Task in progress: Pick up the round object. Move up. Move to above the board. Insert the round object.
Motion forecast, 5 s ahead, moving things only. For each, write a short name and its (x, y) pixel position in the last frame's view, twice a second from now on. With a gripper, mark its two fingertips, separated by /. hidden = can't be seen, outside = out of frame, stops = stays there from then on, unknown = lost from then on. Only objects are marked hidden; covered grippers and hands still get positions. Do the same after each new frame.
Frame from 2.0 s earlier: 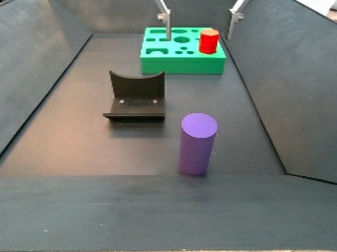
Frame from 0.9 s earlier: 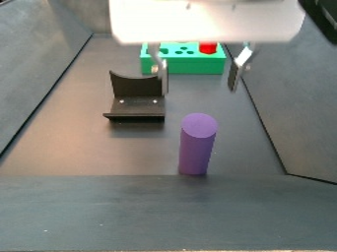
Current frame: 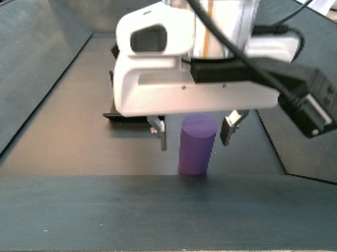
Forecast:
purple cylinder: (197, 144) (194, 144) (192, 144) (191, 137) (191, 115) (190, 81) (190, 47) (191, 15) (189, 6) hidden hidden
gripper: (167, 145)/(220, 141) (181, 145)/(204, 143) (180, 147)/(204, 145) (178, 138)/(203, 136) (177, 117)/(204, 116) (174, 82)/(204, 82) (172, 38)/(208, 39) outside outside outside outside

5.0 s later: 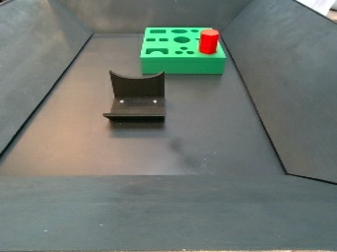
purple cylinder: hidden hidden hidden hidden (185, 4) (184, 6) (183, 9) (183, 13) (183, 17) (183, 22) (181, 32)
gripper: outside outside outside outside outside outside (176, 2)/(189, 2) (176, 5)/(189, 5) (176, 15)/(189, 15) (176, 20)/(188, 20) (174, 31)/(186, 31)

